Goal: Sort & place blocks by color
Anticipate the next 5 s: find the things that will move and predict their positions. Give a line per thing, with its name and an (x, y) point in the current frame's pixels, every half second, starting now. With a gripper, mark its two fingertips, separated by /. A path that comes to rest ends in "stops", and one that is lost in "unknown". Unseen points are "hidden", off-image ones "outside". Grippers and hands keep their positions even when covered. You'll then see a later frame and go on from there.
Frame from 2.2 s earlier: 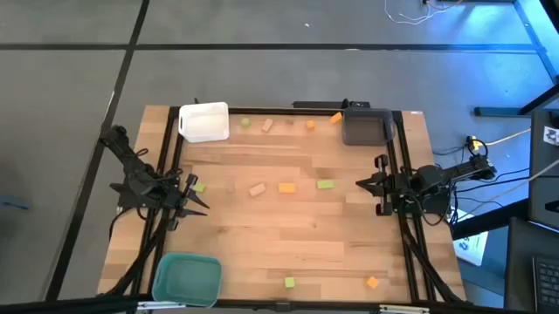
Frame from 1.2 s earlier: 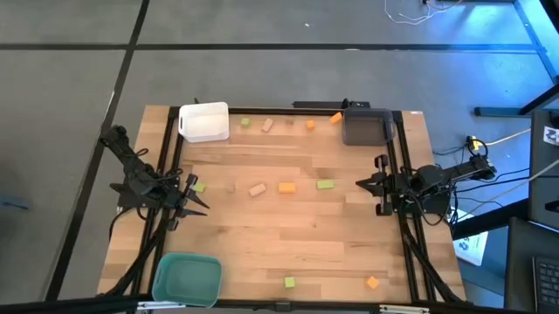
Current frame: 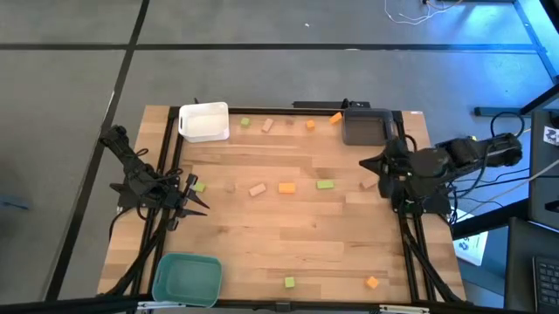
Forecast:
robot's left gripper: (209, 209)/(207, 215) (210, 208)/(208, 214) (211, 206)/(209, 212) (208, 182)/(207, 188) (207, 173)/(207, 179) (210, 175)/(210, 181) stops
robot's right gripper: (360, 164)/(360, 164) (366, 174)/(369, 169) (355, 181)/(358, 169) (342, 188)/(343, 175) (331, 188)/(331, 177) (324, 190)/(324, 180) (321, 186)/(320, 176) (323, 185)/(322, 175) (325, 189)/(323, 180) stops

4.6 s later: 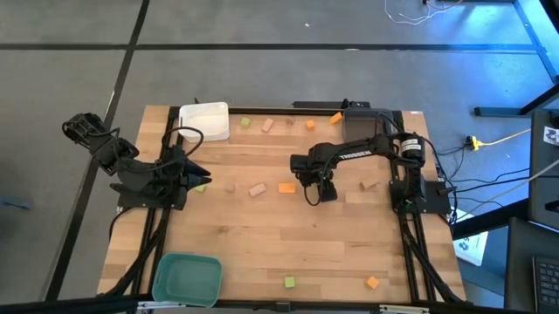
green rectangular block: hidden hidden hidden hidden (365, 124) (363, 127) (359, 133) (359, 133) hidden hidden hidden
robot's left gripper: (212, 175)/(212, 180) (212, 175)/(212, 180) (214, 170)/(214, 176) (226, 157)/(228, 162) (229, 144)/(233, 149) (229, 144)/(233, 149) (228, 146)/(232, 150) (229, 149)/(232, 153) (224, 161)/(226, 166) (220, 164)/(222, 169) (219, 168)/(222, 172)
robot's right gripper: (325, 188)/(323, 180) (325, 186)/(323, 180) (323, 173)/(323, 167) (342, 138)/(346, 132) (358, 123)/(364, 119) (361, 127)/(367, 124) (356, 130)/(365, 126) (344, 134)/(351, 129) (326, 167)/(326, 158) (320, 178)/(319, 168) (320, 178)/(319, 168)

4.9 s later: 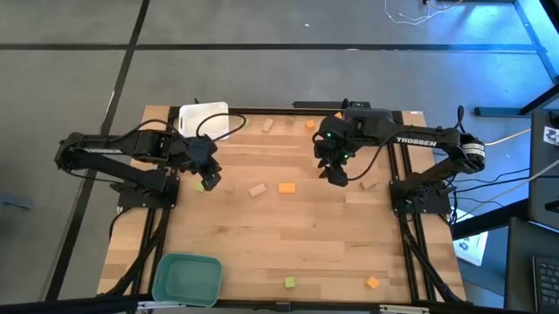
robot's left gripper: (219, 165)/(222, 169) (219, 167)/(227, 176) (222, 165)/(228, 182) (233, 176)/(231, 194) (235, 182)/(233, 198) (233, 184)/(231, 199) (229, 179)/(230, 194) (219, 183)/(217, 198) (226, 184)/(222, 199) stops

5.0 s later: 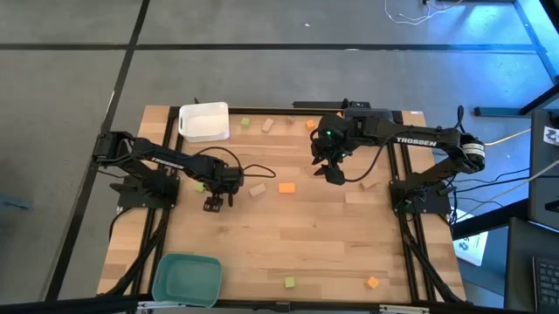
robot's left gripper: (224, 186)/(221, 201) (225, 185)/(221, 200) (224, 192)/(223, 198) (239, 169)/(239, 176) (221, 122)/(225, 127) (204, 121)/(210, 123) (201, 119)/(209, 122) (215, 127)/(221, 132) (212, 135)/(218, 140) (210, 139)/(216, 145) (210, 139)/(216, 145)
robot's right gripper: (314, 175)/(313, 165) (315, 175)/(313, 165) (315, 175)/(313, 165) (317, 172)/(316, 162) (318, 165)/(318, 155) (318, 165)/(318, 155) (318, 165)/(318, 155) (308, 160)/(308, 150) (299, 175)/(299, 165) (295, 188)/(294, 178) (291, 188)/(291, 180)

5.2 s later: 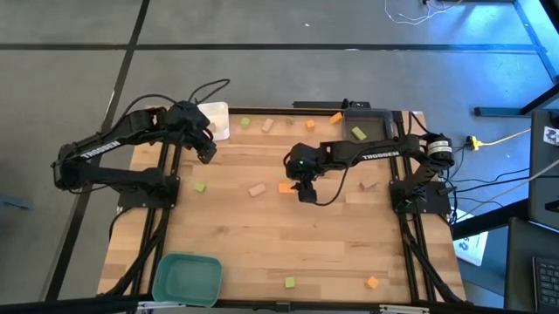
orange rectangular block: (286, 188) (286, 188) (286, 188) (286, 188) (276, 177) (265, 164) (257, 156) stops
robot's left gripper: (210, 139)/(216, 145) (210, 139)/(216, 145) (210, 139)/(216, 145) (211, 141)/(216, 148) (217, 147)/(218, 157) (228, 148)/(227, 159) (240, 152)/(237, 162) (249, 152)/(246, 162) (252, 154)/(249, 163) (256, 154)/(253, 163) (256, 155)/(254, 161)
robot's right gripper: (291, 189)/(290, 179) (290, 193)/(290, 181) (291, 194)/(290, 182) (289, 193)/(288, 186) (283, 190)/(283, 183) (265, 171)/(264, 164) (260, 161)/(259, 155) (257, 164)/(256, 158) stops

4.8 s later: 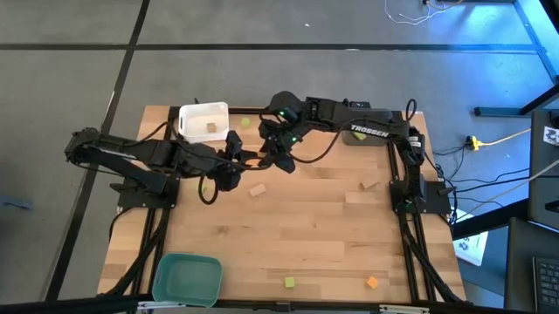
orange rectangular block: (255, 158) (246, 164) (217, 191) (198, 230) (198, 261) (198, 266) hidden (205, 290) stops
robot's left gripper: (256, 155)/(254, 161) (246, 155)/(245, 162) (215, 190)/(215, 197) (195, 230)/(196, 237) (193, 259)/(195, 266) (196, 275)/(198, 282) (197, 272)/(199, 282) (200, 238)/(204, 247) (198, 186)/(204, 193) (196, 181)/(203, 188) (196, 181)/(203, 188)
robot's right gripper: (258, 166)/(257, 160) (262, 164)/(260, 153) (269, 158)/(267, 145) (270, 156)/(266, 142) (271, 157)/(267, 143) (273, 159)/(269, 145) (273, 159)/(269, 146) (277, 161)/(272, 147) (273, 169)/(268, 156) (265, 182)/(259, 170) (265, 191)/(259, 180)

